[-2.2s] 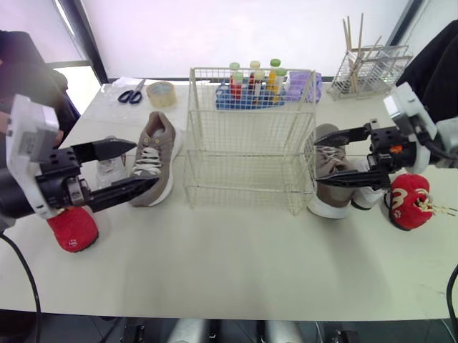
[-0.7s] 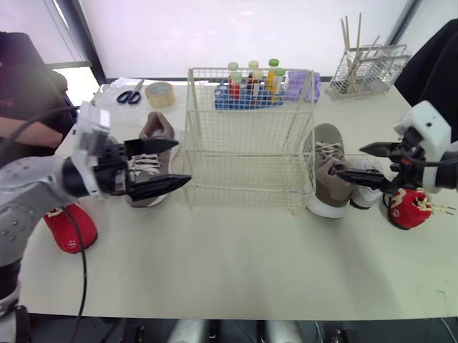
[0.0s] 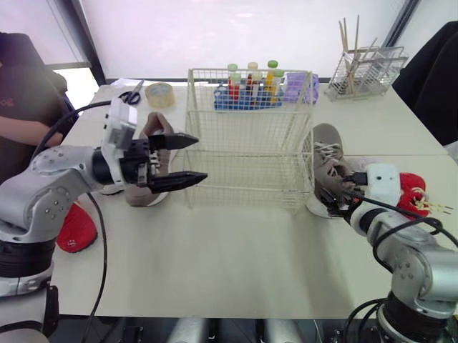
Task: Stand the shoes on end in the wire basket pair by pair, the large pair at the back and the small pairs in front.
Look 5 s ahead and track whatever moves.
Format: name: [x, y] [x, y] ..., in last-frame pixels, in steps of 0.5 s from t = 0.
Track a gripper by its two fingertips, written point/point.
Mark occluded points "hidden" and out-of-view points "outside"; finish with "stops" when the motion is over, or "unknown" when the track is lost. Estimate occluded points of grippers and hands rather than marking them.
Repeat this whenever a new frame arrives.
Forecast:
large grey sneaker: [332, 171] [329, 169] [350, 95] [305, 47] [235, 69] [211, 87] [217, 68] [227, 45] [224, 46] [233, 43] [258, 46]
left gripper: [208, 175]/[200, 140] [211, 171]/[201, 135] [215, 156]/[205, 120] [184, 109]/[175, 85] [154, 79]/[146, 64] [153, 82]/[145, 75] [160, 68]/[152, 70] [166, 54]/[159, 61] [167, 64]/[161, 70] [178, 105]/[165, 99] [173, 127]/[156, 114]
right gripper: [321, 190]/[343, 179] [328, 185]/[339, 174] [365, 113]/[370, 102] [350, 58]/[356, 42] [297, 68]/[300, 51] [271, 80]/[273, 64] [273, 74]/[280, 67] [277, 60]/[290, 63] [255, 14]/[265, 24] [263, 10]/[273, 19] [275, 31]/[285, 20]

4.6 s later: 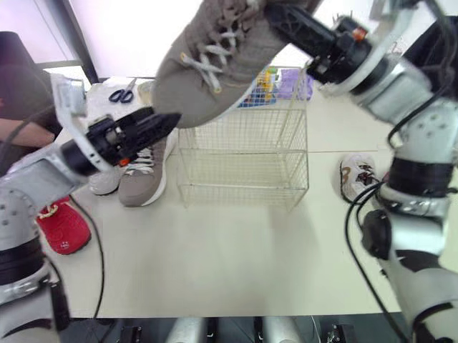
large grey sneaker: [236, 43] [264, 46] [277, 57] [273, 74] [278, 82] [283, 85] [288, 87] [283, 87] [285, 85] [289, 85] [293, 86]
large grey sneaker: [147, 161] [146, 161] [145, 161] [146, 160] [145, 160] [148, 158] [152, 156] [147, 158] [138, 127] [148, 46] [187, 15]
left gripper: [182, 115]/[166, 106] [171, 130]/[153, 116] [165, 140]/[146, 122] [169, 137]/[148, 119] [165, 131]/[145, 117] [150, 127]/[133, 122] [134, 124]/[120, 127] [142, 131]/[134, 138] [135, 102]/[128, 109] outside outside
right gripper: [265, 9]/[275, 17] [278, 37]/[287, 21] [282, 66]/[290, 35] [283, 95]/[291, 63] [287, 122]/[293, 82] [269, 143]/[266, 93] [250, 165]/[239, 104] [247, 180]/[241, 124] [245, 183]/[240, 129] [244, 175]/[239, 122] [249, 172]/[247, 119]

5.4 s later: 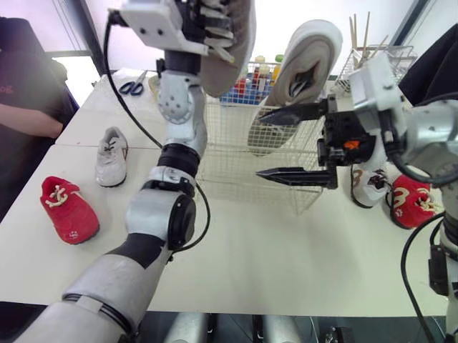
large grey sneaker: [296, 86] [296, 87] [296, 87] [296, 87] [296, 87] [297, 87] [293, 89] [290, 92] stops
large grey sneaker: [225, 27] [235, 31] [238, 32] [240, 33] [241, 36] [243, 44] [239, 59] [232, 74] [232, 88] stops
left gripper: [205, 0]/[192, 0] [215, 0]/[198, 0] [225, 0]/[205, 0] [232, 0]/[210, 0] [235, 0]/[215, 0] [246, 0]/[227, 0] [227, 35]/[215, 26] [215, 57]/[191, 54] [208, 88]/[168, 82] [197, 126]/[168, 111] [200, 171]/[185, 145]
right gripper: [255, 173]/[258, 119] [263, 176]/[268, 121] [267, 178]/[271, 123] [269, 179]/[274, 125] [271, 181]/[277, 127] [275, 186]/[282, 131] [270, 183]/[277, 128] [258, 174]/[264, 120] [260, 163]/[265, 113] [299, 154]/[318, 121] [340, 164]/[370, 151]

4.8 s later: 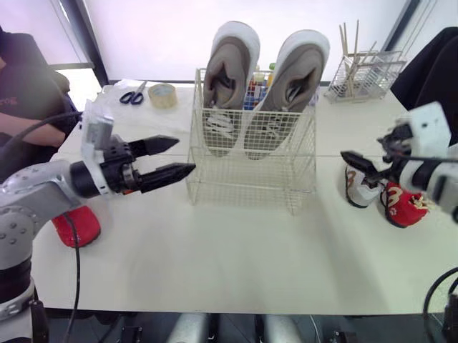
small white shoe: [364, 183] [364, 183] [364, 183] [363, 183] [363, 183] [388, 100] [305, 70] [230, 80] [227, 98] [234, 91] [245, 69]
left gripper: [196, 166]/[180, 140] [206, 179]/[192, 152] [208, 178]/[192, 150] [209, 177]/[192, 149] [210, 177]/[192, 147] [208, 144]/[189, 117] [198, 110]/[185, 92] [194, 97]/[184, 84] [198, 105]/[188, 97] [203, 101]/[193, 97] [213, 90]/[203, 91]
right gripper: [341, 154]/[378, 140] [339, 180]/[358, 168] [342, 181]/[358, 170] [345, 182]/[357, 173] [348, 183]/[357, 175] [390, 116]/[395, 108] [332, 91]/[336, 79] [272, 101]/[271, 86] [268, 121]/[267, 91] [276, 121]/[282, 84] [275, 94]/[288, 96]

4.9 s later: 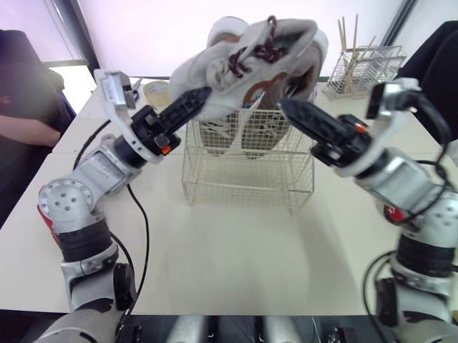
small white shoe: [245, 67] [245, 75] [268, 66] [295, 109] [285, 136] [286, 139] [289, 139] [293, 139] [293, 139] [297, 139] [291, 139]
small white shoe: [107, 164] [110, 163] [106, 165] hidden hidden hidden [107, 164] [110, 162] [110, 162] [114, 70] [166, 31]
left gripper: [212, 89]/[203, 89] [215, 96]/[206, 96] [212, 156]/[198, 144] [194, 164]/[179, 145] [195, 165]/[177, 145] [166, 151]/[147, 137] [92, 123]/[81, 123] [103, 144]/[94, 146] [111, 155]/[104, 159] [109, 60]/[101, 62] [149, 7]/[130, 7]
right gripper: [280, 101]/[293, 102] [257, 66]/[268, 71] [276, 61]/[285, 56] [306, 109]/[309, 86] [285, 141]/[295, 108] [306, 142]/[297, 95] [285, 166]/[258, 103] [270, 180]/[248, 117] [272, 177]/[254, 114] [268, 173]/[254, 112] [268, 163]/[257, 108]

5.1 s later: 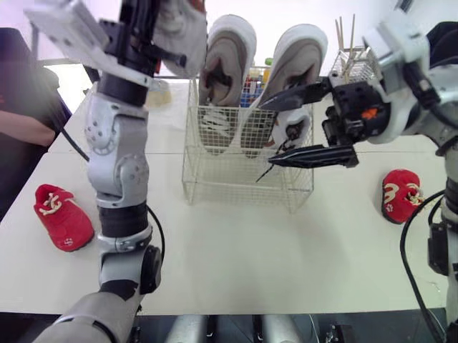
large grey sneaker: [286, 90] [295, 91] [298, 91] [298, 91] [293, 94] stops
large grey sneaker: [226, 84] [237, 84] [245, 84] [245, 84] [243, 89] [243, 89] [243, 89] [238, 87] stops
small white shoe: [289, 139] [298, 139] [301, 139] [301, 139] [295, 142] [294, 143] [294, 144] [290, 143] stops
small white shoe: [179, 27] [208, 55] [238, 79] [233, 109] [234, 132] [230, 134] [226, 137] [220, 137] stops
left gripper: [159, 0]/[137, 0] [194, 42]/[177, 44] [225, 77]/[212, 74] [224, 104]/[213, 103] [231, 124]/[192, 111] [205, 136]/[174, 120] [178, 147]/[155, 129] [206, 159]/[192, 134] [215, 162]/[201, 138] [219, 163]/[204, 139] [220, 163]/[205, 139]
right gripper: [268, 160]/[258, 106] [263, 162]/[253, 107] [263, 160]/[255, 105] [265, 159]/[256, 104] [264, 160]/[256, 105] [288, 130]/[293, 84] [311, 100]/[330, 63] [369, 146]/[408, 129] [385, 194]/[415, 182] [385, 206]/[417, 197] [383, 208]/[417, 199]

